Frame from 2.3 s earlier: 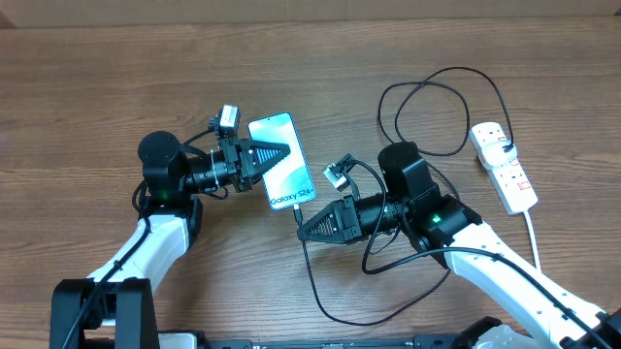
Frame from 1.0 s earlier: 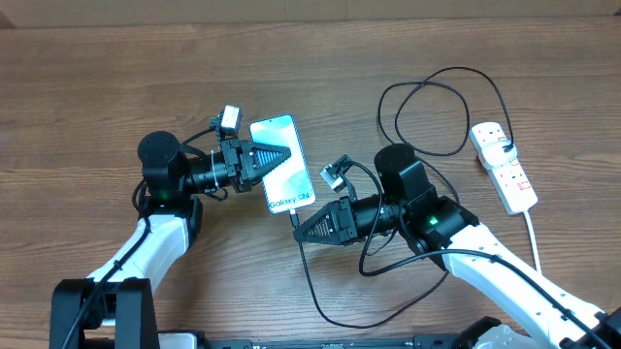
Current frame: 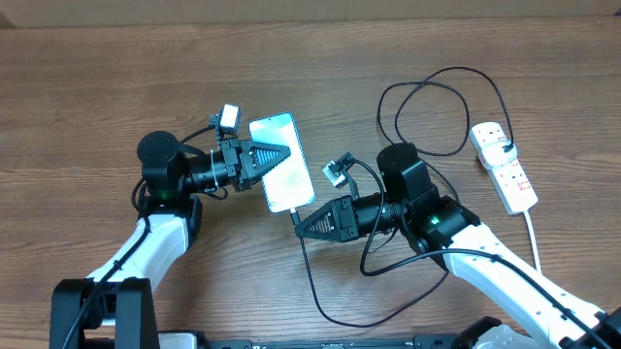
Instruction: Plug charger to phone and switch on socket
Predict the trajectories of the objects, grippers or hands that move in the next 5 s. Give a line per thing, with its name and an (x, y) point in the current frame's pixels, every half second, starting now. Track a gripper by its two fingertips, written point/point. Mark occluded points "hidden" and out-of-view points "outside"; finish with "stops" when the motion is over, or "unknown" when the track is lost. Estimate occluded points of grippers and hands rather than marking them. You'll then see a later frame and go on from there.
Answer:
robot's left gripper: (289, 154)/(289, 154) (289, 154)/(289, 154) (279, 153)/(279, 152) (279, 152)/(279, 152) (285, 150)/(285, 150) (291, 156)/(291, 156) (289, 159)/(289, 159) (288, 159)/(288, 159) (297, 158)/(297, 158) (302, 163)/(302, 163) (302, 163)/(302, 163)
robot's right gripper: (299, 229)/(299, 229) (299, 228)/(299, 228) (300, 223)/(300, 223) (299, 222)/(299, 222) (295, 219)/(295, 219) (298, 224)/(309, 222) (306, 237)/(333, 225) (302, 226)/(311, 223) (303, 223)/(303, 223) (305, 228)/(305, 228) (299, 229)/(300, 229)

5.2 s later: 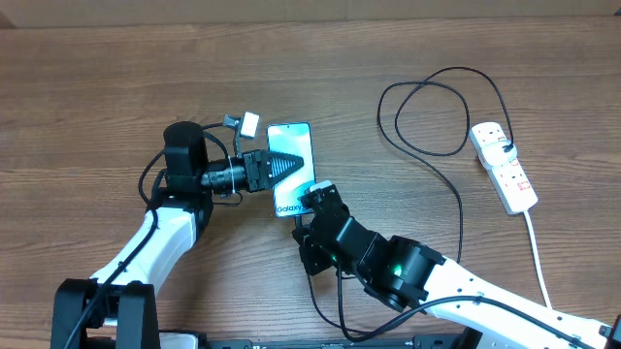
Galaxy smartphone: (292, 169) (289, 186) (286, 203) (285, 193) (286, 202) (285, 205) stops
black charger cable plug: (298, 222) (296, 235) (294, 248) (285, 238) (284, 247) stops
robot's left gripper: (302, 164)/(302, 164) (308, 179)/(308, 179) (292, 196)/(292, 196) (294, 191)/(294, 191) (290, 199)/(294, 198) (285, 204)/(291, 202) (283, 204)/(290, 202) (279, 205)/(289, 202) (284, 207)/(294, 206) (279, 207)/(291, 206) (273, 209)/(285, 207)
robot's right gripper: (296, 231)/(299, 229) (277, 214)/(318, 200) (308, 232)/(356, 216) (315, 237)/(363, 224) (316, 239)/(365, 225) (317, 239)/(366, 226) (317, 240)/(365, 226) (315, 239)/(364, 226) stops

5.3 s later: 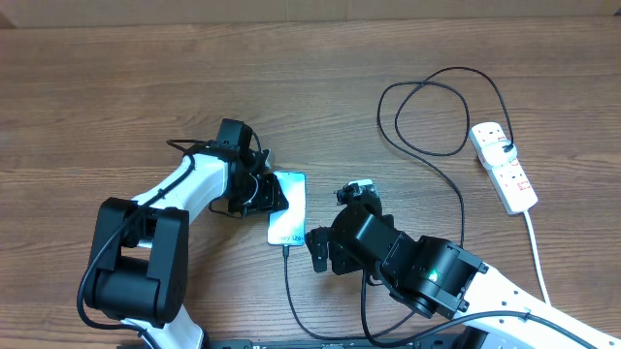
robot's left gripper: (270, 208)/(283, 206) (257, 213)/(280, 209) (238, 213)/(260, 209) (204, 235)/(232, 236) (167, 269)/(223, 265) (173, 272)/(226, 262) stops
robot's right gripper: (310, 239)/(359, 229) (308, 236)/(356, 226) (293, 210)/(342, 201) (310, 198)/(360, 196) (357, 172)/(404, 188) (375, 174)/(404, 185) (438, 189)/(441, 190) (501, 198)/(501, 198) (534, 178)/(534, 178) (524, 170)/(524, 170) (518, 163)/(518, 163)

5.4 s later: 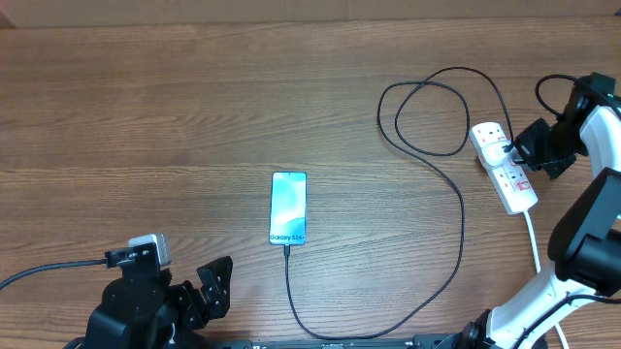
robot's right gripper: (518, 161)/(518, 161) (514, 164)/(514, 164) (511, 165)/(511, 165) (524, 177)/(524, 177) (532, 158)/(532, 158) (519, 158)/(519, 158) (520, 158)/(520, 158) (514, 163)/(514, 163) (522, 175)/(522, 175) (518, 105)/(522, 108) (477, 131)/(534, 144)

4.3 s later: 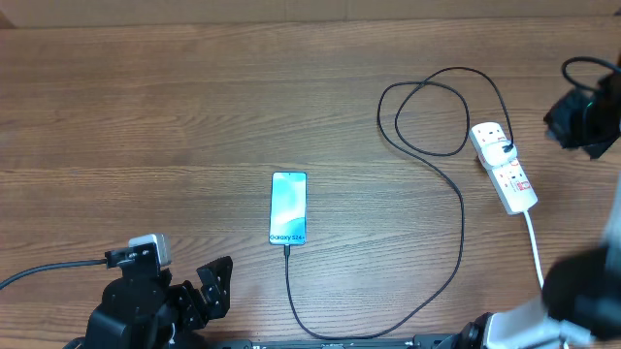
robot's left gripper: (173, 272)/(226, 262) (173, 272)/(226, 262) (173, 272)/(226, 262) (173, 273)/(226, 262) (173, 273)/(226, 262) (173, 273)/(226, 262) (173, 273)/(226, 262) (173, 273)/(226, 262) (158, 238)/(202, 220) (169, 201)/(217, 200) (167, 206)/(216, 203)
robot's right gripper: (550, 129)/(550, 129) (470, 120)/(525, 136) (476, 130)/(533, 144) (510, 177)/(573, 176) (465, 189)/(518, 178) (449, 192)/(495, 187) (447, 194)/(491, 193) stops

